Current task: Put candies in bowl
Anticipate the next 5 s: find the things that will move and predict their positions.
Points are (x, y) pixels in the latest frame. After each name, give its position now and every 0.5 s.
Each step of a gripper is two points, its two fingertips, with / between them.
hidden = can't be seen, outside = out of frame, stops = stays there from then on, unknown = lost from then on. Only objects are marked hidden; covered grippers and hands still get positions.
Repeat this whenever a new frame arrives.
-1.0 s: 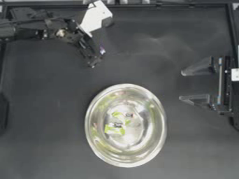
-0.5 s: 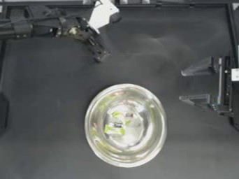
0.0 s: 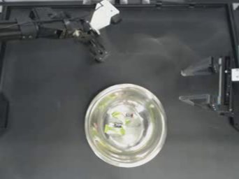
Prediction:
purple wrapped candy: hidden (99, 55) (99, 55) hidden hidden hidden (118, 56) (125, 94) (126, 106) (126, 109) (126, 111)
left gripper: (107, 56)/(92, 41) (109, 57)/(94, 43) (107, 61)/(94, 47) (105, 59)/(95, 48) (103, 57)/(97, 50) (102, 55)/(99, 52) (116, 58)/(113, 53) (124, 97)/(122, 92) (124, 109)/(122, 103) (114, 110)/(112, 99) (99, 108)/(98, 90)
right gripper: (181, 73)/(179, 98) (181, 73)/(179, 98) (182, 73)/(179, 98) (182, 73)/(180, 98) (182, 73)/(180, 98) (183, 73)/(181, 98) (184, 73)/(182, 98) (186, 73)/(184, 98) (187, 73)/(185, 98) stops

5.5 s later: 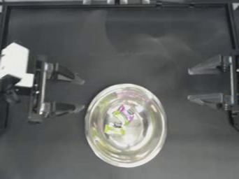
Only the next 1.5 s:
left gripper: (84, 107)/(85, 82) (70, 96)/(70, 71) (61, 96)/(61, 71) (50, 98)/(51, 72)
right gripper: (189, 71)/(188, 98) (192, 71)/(193, 98) (194, 68)/(196, 96) (198, 71)/(201, 98)

